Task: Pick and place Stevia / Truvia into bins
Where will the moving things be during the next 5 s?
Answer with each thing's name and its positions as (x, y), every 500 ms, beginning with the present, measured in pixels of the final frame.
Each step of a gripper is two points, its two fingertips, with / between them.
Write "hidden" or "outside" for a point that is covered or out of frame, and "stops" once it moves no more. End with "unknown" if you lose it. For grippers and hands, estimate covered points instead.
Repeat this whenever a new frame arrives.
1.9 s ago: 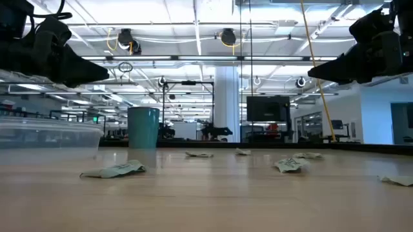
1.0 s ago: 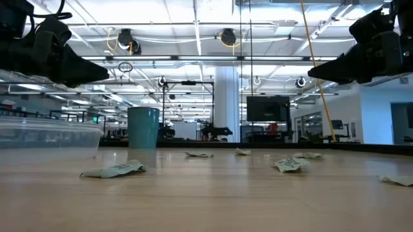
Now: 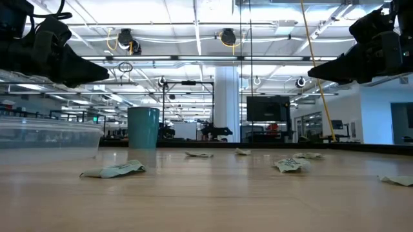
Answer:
robot's left gripper: (109, 77)/(107, 73) (109, 77)/(107, 73) (109, 77)/(107, 73) (109, 77)/(107, 73) (110, 68)/(110, 64) (106, 26)/(99, 10) outside outside outside (114, 15)/outside (149, 48)/(152, 41)
robot's right gripper: (313, 77)/(311, 78) (313, 77)/(311, 78) (313, 77)/(311, 78) (313, 77)/(311, 78) (313, 77)/(311, 78) (313, 77)/(311, 78) (313, 77)/(311, 78) (313, 77)/(311, 78) (313, 76)/(311, 78) (311, 63)/(308, 64) (285, 67)/(285, 69)

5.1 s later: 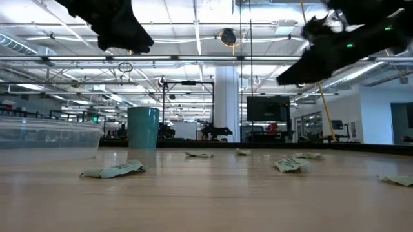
small green sweetener packet: (243, 152) (243, 152) (243, 152) (224, 122) (194, 73) (186, 63) (184, 63) (168, 71) (105, 95) (66, 120) (58, 143)
robot's left gripper: (151, 51)/(154, 44) (152, 56)/(156, 51) (148, 62)/(152, 56) (144, 65)/(148, 57) (170, 70)/(176, 62) (179, 64)/(185, 56) (181, 65)/(184, 61) (177, 67)/(177, 67) (82, 104)/(83, 104) (61, 125)/(62, 124) (108, 84)/(112, 78)
robot's right gripper: (273, 78)/(275, 81) (242, 136)/(247, 136) (242, 152)/(245, 151) (217, 125)/(217, 125) (187, 57)/(187, 57) (184, 54)/(184, 54) (181, 48)/(181, 48) (182, 58)/(189, 58) (209, 76)/(215, 72) (227, 97)/(231, 91) (281, 104)/(281, 104)

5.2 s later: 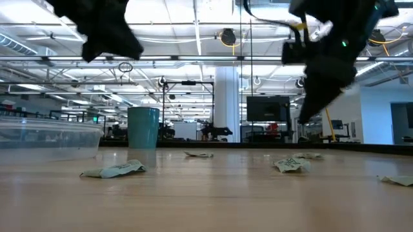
green sweetener packet: (308, 155) (301, 154) (294, 156) (291, 156) (283, 156) (281, 156) (277, 155) (265, 143) (237, 91) (224, 68) (221, 65)
robot's left gripper: (143, 56)/(145, 49) (154, 55)/(157, 50) (155, 59)/(158, 55) (158, 73)/(161, 70) (174, 70)/(177, 65) (180, 83)/(183, 79) (182, 81)/(185, 76) (182, 80)/(185, 75) (187, 72)/(190, 67) (210, 56)/(213, 50) (210, 60)/(213, 55)
robot's right gripper: (303, 121)/(303, 118) (308, 150)/(310, 148) (294, 136)/(297, 134) (297, 152)/(299, 150) (257, 110)/(257, 110) (280, 135)/(280, 134) (279, 153)/(279, 151) (265, 142)/(265, 142) (233, 81)/(233, 81) (222, 61)/(222, 61) (221, 56)/(221, 56)

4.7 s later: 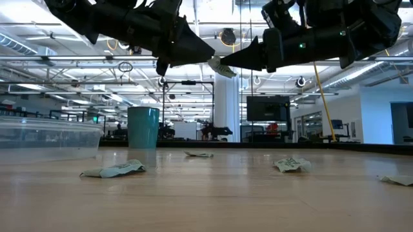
green sweetener packet: (221, 67) (221, 63) (203, 69) (181, 76) (128, 96) (63, 122) (66, 131) (65, 142) (61, 149) stops
flat green sweetener packet: (199, 155) (199, 155) (199, 155) (199, 155) (199, 155) (199, 155) (199, 155) (199, 155) (199, 155) (196, 147) (189, 129)
robot's left gripper: (211, 56)/(214, 51) (211, 59)/(214, 54) (213, 56)/(213, 55) (211, 61)/(211, 60) (127, 85)/(127, 85) (62, 107)/(62, 107) (72, 120)/(72, 119) (84, 116)/(84, 112) (148, 65)/(151, 61) (149, 67)/(152, 64) (149, 67)/(152, 64)
robot's right gripper: (222, 62)/(222, 62) (221, 56)/(221, 56) (219, 57)/(219, 57) (219, 57)/(220, 59) (222, 70)/(223, 71) (221, 70)/(224, 71) (218, 71)/(219, 75) (218, 95)/(219, 96) (208, 144)/(209, 140) (210, 157)/(210, 154) (211, 157)/(212, 156)

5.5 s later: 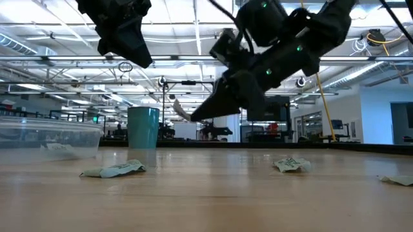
flat green sweetener packet: (181, 111) (126, 85) (79, 118) (70, 144) (72, 146) stops
green Stevia packet: hidden hidden hidden hidden hidden hidden hidden hidden (13, 88) (25, 102) (34, 137)
robot's left gripper: (149, 66)/(152, 63) (143, 46)/(146, 43) (128, 35)/(131, 32) (123, 45)/(123, 39) (21, 34)/(5, 19) outside outside outside outside (41, 103)/(41, 103) (60, 109)/(59, 109)
robot's right gripper: (195, 116)/(195, 116) (139, 72)/(139, 72) (98, 110)/(100, 109) (141, 94)/(143, 93) (247, 75)/(246, 73) (261, 25)/(262, 26) outside (247, 3)/(247, 5) (248, 8)/(247, 11) (243, 35)/(242, 37) (264, 48)/(260, 51)

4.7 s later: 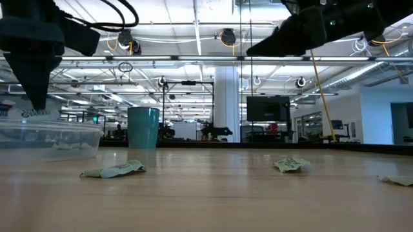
green Stevia packet: (34, 111) (34, 154) stops
crumpled green Stevia packet: (291, 165) (291, 165) (291, 165) (266, 144) (234, 98) (222, 75) (218, 72) (214, 72) (148, 84) (64, 132) (51, 147)
robot's left gripper: (39, 109)/(39, 109) (91, 93)/(90, 92) (166, 55)/(167, 54) (167, 62)/(169, 60) (187, 59)/(191, 55) (210, 71)/(219, 67) (218, 68)/(225, 63) (220, 68)/(221, 66) (163, 90)/(163, 90) (58, 120)/(58, 120) (52, 131)/(47, 129)
robot's right gripper: (249, 49)/(248, 51) (274, 68)/(268, 71) (300, 151)/(292, 152) (280, 156)/(278, 155) (234, 76)/(234, 75) (227, 67)/(227, 67) (225, 66)/(225, 66) (222, 65)/(223, 64) (227, 62)/(231, 57) (236, 55)/(240, 50) (263, 68)/(260, 67)

